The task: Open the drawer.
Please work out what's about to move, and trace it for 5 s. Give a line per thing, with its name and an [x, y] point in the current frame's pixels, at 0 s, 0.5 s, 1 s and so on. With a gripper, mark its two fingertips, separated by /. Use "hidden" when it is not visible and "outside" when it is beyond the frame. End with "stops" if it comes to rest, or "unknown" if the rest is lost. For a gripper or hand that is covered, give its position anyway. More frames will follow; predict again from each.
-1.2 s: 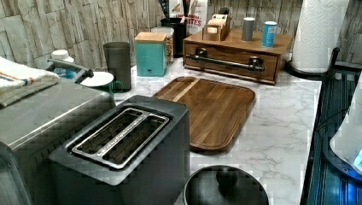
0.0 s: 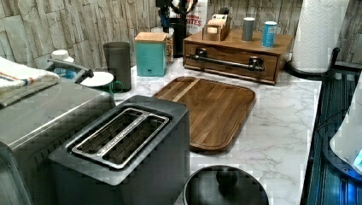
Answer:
wooden drawer with black handle: [235, 55] [235, 55] [235, 55] [235, 55] [235, 55] [235, 55] [235, 55] [234, 56] [234, 57] [232, 59] [230, 61]
robot gripper: [166, 33]/[182, 27] [185, 44]/[198, 36] [195, 43]/[207, 35] [197, 48]/[210, 39] [199, 59]/[211, 49] [201, 70]/[214, 58] [202, 75]/[215, 63] [205, 79]/[218, 66] [209, 83]/[222, 70] [205, 84]/[219, 71] [201, 85]/[217, 73]

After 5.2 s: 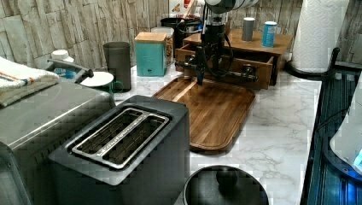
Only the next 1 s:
wooden drawer with black handle: [229, 62] [222, 68] [218, 71]
robot gripper: [200, 86]/[215, 74] [190, 95]/[207, 82] [184, 101]/[202, 87]

